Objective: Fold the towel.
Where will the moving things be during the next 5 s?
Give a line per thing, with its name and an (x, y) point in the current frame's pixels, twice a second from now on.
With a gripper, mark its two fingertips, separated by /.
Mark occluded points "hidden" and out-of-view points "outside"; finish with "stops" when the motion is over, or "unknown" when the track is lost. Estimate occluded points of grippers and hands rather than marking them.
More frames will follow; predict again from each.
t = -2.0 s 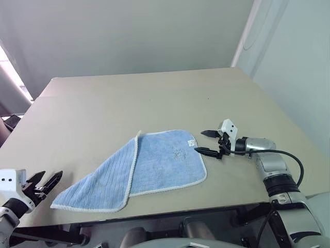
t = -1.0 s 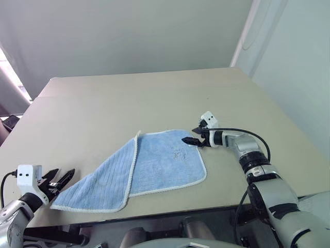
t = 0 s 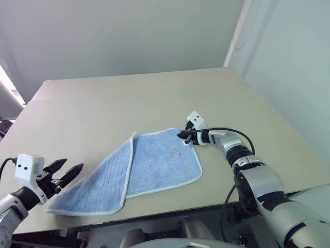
light blue towel: (134, 171) (135, 170) (136, 170) (128, 164) (112, 159) (111, 149) (115, 132) (123, 115) (126, 97) (134, 140) (139, 153)
left gripper: (67, 159)/(84, 164) (91, 175)/(104, 186) (114, 191)/(125, 209) (103, 170)/(109, 179) (84, 143)/(86, 146) (54, 121)/(56, 123) (46, 108)/(48, 109) (55, 99)/(57, 100) (55, 91)/(57, 93) (60, 149)/(62, 151) (59, 158)/(61, 159)
right gripper: (178, 133)/(177, 135) (172, 135)/(171, 137) (167, 137)/(166, 139) (168, 136)/(167, 138) (169, 135)/(168, 136) (173, 119)/(172, 120) (180, 103)/(179, 104) (189, 89)/(188, 91) (200, 75)/(198, 78) (204, 124)/(202, 127) (210, 151)/(208, 154)

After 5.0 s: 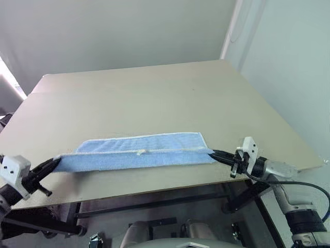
light blue towel: (139, 153) (138, 148) (142, 144) (142, 144) (140, 144) (138, 144) (138, 144) (159, 142) (154, 143) (143, 145) (142, 146)
left gripper: (59, 158)/(61, 159) (57, 142)/(68, 145) (51, 136)/(72, 142) (65, 137)/(85, 144) (86, 140)/(104, 150) (86, 141)/(104, 150) (80, 141)/(99, 150) (77, 139)/(96, 147) (84, 140)/(102, 149) (87, 139)/(104, 148) (84, 142)/(102, 150)
right gripper: (210, 151)/(208, 154) (209, 131)/(203, 136) (208, 121)/(197, 129) (211, 135)/(203, 135) (207, 151)/(203, 145) (202, 144)/(193, 134) (197, 136)/(195, 136) (221, 124)/(219, 123) (200, 128)/(198, 129) (162, 146)/(160, 147) (156, 129)/(153, 134)

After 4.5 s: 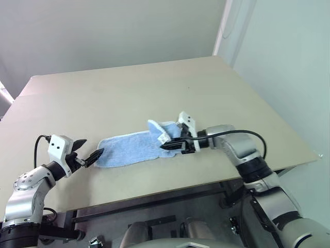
light blue towel: (143, 145) (142, 146) (140, 147) (138, 148) (139, 148) (141, 147) (140, 147) (140, 147) (133, 148) (122, 147) (129, 149)
left gripper: (87, 139)/(104, 148) (84, 142)/(102, 150) (81, 144)/(100, 152) (72, 150)/(91, 155) (78, 155)/(95, 158) (89, 158)/(104, 158) (95, 161)/(108, 159) (104, 161)/(106, 163) (89, 158)/(91, 160) (79, 134)/(80, 136) (121, 144)/(123, 146)
right gripper: (162, 146)/(160, 147) (156, 129)/(153, 134) (151, 113)/(146, 121) (147, 136)/(143, 150) (147, 132)/(141, 146) (147, 118)/(140, 131) (148, 118)/(140, 130) (151, 118)/(141, 129) (154, 117)/(144, 128) (159, 119)/(150, 131) (171, 121)/(161, 132)

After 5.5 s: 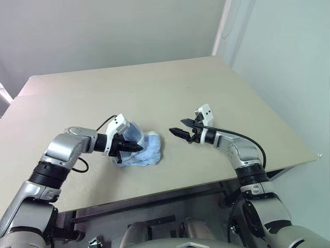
left gripper: (141, 147)/(143, 149) (147, 143)/(152, 156) (125, 126)/(131, 143) (117, 143)/(120, 159) (120, 146)/(122, 149) (120, 129)/(121, 132) (146, 124)/(147, 127) (148, 134)/(150, 138) (143, 114)/(147, 125) (140, 125)/(144, 134) (150, 142)/(154, 150)

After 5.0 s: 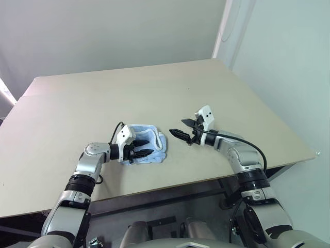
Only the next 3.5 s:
light blue towel: (142, 145) (141, 144) (141, 144) (137, 143) (135, 140) (134, 111) (136, 123) (138, 125)
left gripper: (150, 142)/(154, 150) (132, 138)/(137, 148) (119, 139)/(125, 148) (115, 137)/(122, 144) (103, 135)/(111, 140) (78, 147)/(89, 150) (77, 154)/(88, 157) (82, 155)/(92, 159)
right gripper: (181, 120)/(169, 130) (164, 138)/(159, 139) (154, 148)/(150, 146) (145, 147)/(141, 145) (146, 141)/(143, 139) (140, 110)/(138, 107) (136, 131)/(133, 127) (160, 129)/(154, 140)

